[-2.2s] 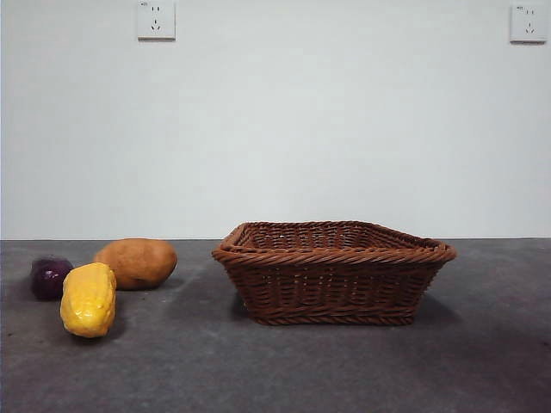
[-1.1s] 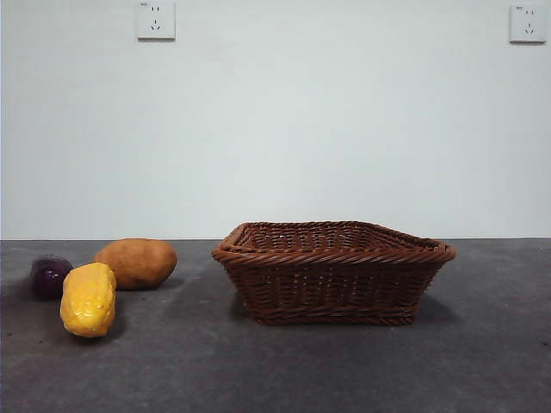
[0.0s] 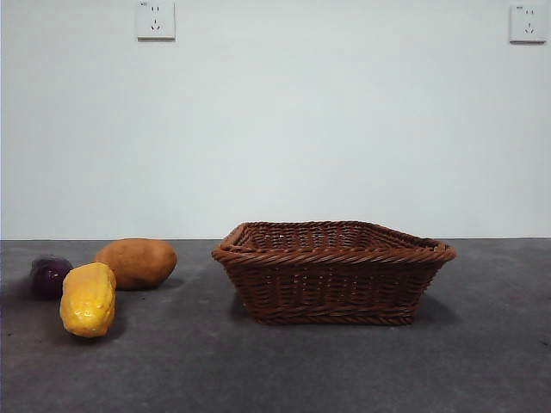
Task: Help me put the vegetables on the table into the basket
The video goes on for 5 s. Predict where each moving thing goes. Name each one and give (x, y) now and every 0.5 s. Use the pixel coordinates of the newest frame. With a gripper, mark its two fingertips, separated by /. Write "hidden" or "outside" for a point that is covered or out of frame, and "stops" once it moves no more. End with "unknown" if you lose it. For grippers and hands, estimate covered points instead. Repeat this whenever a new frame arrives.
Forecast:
brown wicker basket: (334, 272) (334, 272) (334, 272) (340, 272) (366, 236) (400, 148) (404, 114) (401, 110) (412, 117) (396, 193) (371, 215)
yellow corn cob: (88, 299) (88, 299) (88, 299) (88, 299) (88, 299) (88, 299) (88, 299) (89, 300) (93, 210) (121, 42) (230, 90)
left gripper: outside outside outside outside (0, 92)/(49, 64) (8, 196)/(90, 167) (28, 298)/(134, 271) (50, 309)/(135, 295) (74, 207)/(124, 212) outside outside
right gripper: outside outside (367, 186)/(432, 211) (363, 247)/(407, 257) (387, 208)/(399, 206) (412, 111)/(422, 107) (416, 77)/(426, 73) (412, 75)/(423, 71) (419, 81)/(430, 77) (399, 143)/(411, 138) (379, 159)/(391, 154)

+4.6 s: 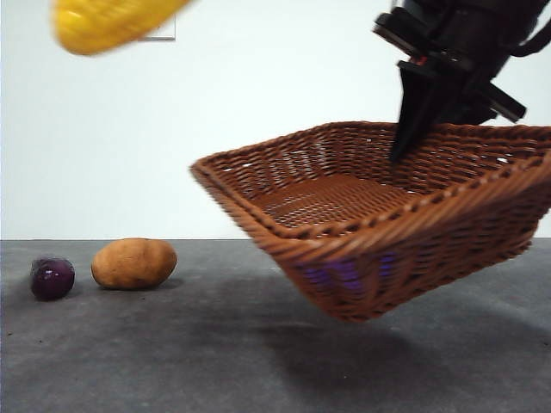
brown wicker basket: (389, 215) (366, 215) (347, 215) (385, 207) (405, 197) (413, 192) (407, 188) (404, 210) (362, 237) (322, 239) (325, 242)
yellow corn cob: (129, 9) (259, 113) (362, 199) (405, 193) (442, 186) (454, 186) (448, 189) (441, 209) (384, 225) (333, 224) (337, 233)
brown potato: (134, 263) (134, 263) (134, 263) (134, 263) (134, 263) (134, 263) (132, 262) (131, 153) (211, 65) (290, 180) (269, 215)
left gripper: outside outside (318, 183)/(385, 171) (196, 53)/(234, 48) (146, 162)/(170, 166) (134, 237)/(151, 250) (141, 256)/(157, 268) (140, 146)/(159, 150) (210, 60)/(241, 56) (295, 176)/(328, 182) (257, 151)/(294, 122)
right gripper: (393, 161)/(405, 156) (375, 159)/(387, 153) (362, 157)/(374, 151) (394, 157)/(406, 152) (411, 151)/(423, 146) (417, 146)/(429, 141) (414, 144)/(426, 139) (413, 165)/(425, 160) (371, 190)/(383, 185) (339, 191)/(351, 185) (336, 193)/(348, 187)

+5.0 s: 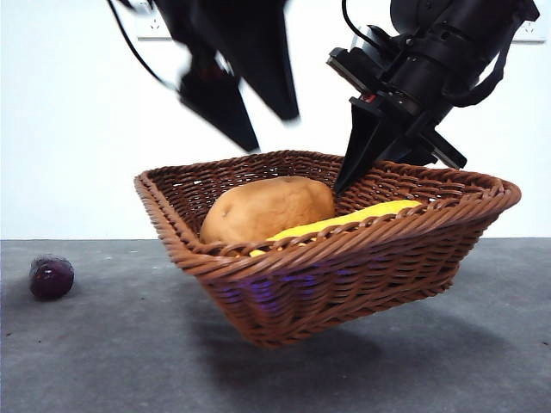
brown wicker basket: (325, 243) (362, 189) (381, 182) (384, 184) (388, 186) (348, 207) (317, 225) (311, 232) (312, 237) (355, 228) (429, 237)
yellow corn cob: (337, 233) (369, 183) (414, 179) (421, 183) (410, 188) (355, 207) (319, 220) (315, 228) (316, 235) (357, 226) (432, 231)
brown potato: (268, 216) (306, 164) (342, 162) (346, 165) (344, 171) (295, 190) (258, 204) (253, 211) (255, 217) (299, 211) (377, 221)
purple eggplant: (52, 277) (52, 277) (52, 277) (55, 277) (95, 165) (191, 63) (272, 104) (292, 173) (297, 199) (339, 196) (414, 212)
left gripper: (255, 150)/(293, 119) (26, 82)/(106, 74) (1, 240)/(89, 240) (31, 268)/(78, 266) (76, 160)/(115, 157) (170, 66)/(211, 46) (248, 113)/(283, 80) (271, 161)/(314, 111) (189, 131)/(244, 75) (67, 83)/(122, 37) outside
right gripper: (336, 193)/(348, 187) (370, 153)/(382, 148) (395, 144)/(407, 139) (395, 144)/(407, 139) (399, 147)/(411, 142) (366, 169)/(378, 163) (339, 183)/(351, 177) (331, 183)/(343, 178) (331, 183)/(343, 178) (374, 182)/(385, 177) (448, 201)/(459, 198)

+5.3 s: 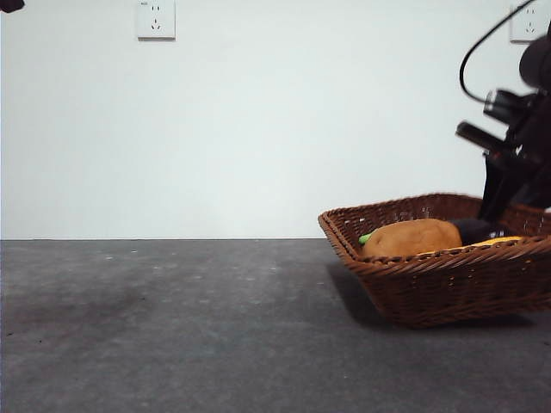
brown wicker basket: (459, 260) (461, 274) stops
purple eggplant: (444, 237) (448, 256) stops
left gripper: (0, 39)/(22, 7) (0, 39)/(24, 7) (0, 43)/(35, 12) (0, 43)/(39, 12) (0, 43)/(39, 12) (0, 37)/(45, 9) (0, 22)/(60, 2) outside outside outside outside
right gripper: (479, 226)/(490, 224) (478, 249)/(492, 248) (488, 165)/(530, 179) outside outside outside outside outside outside outside outside

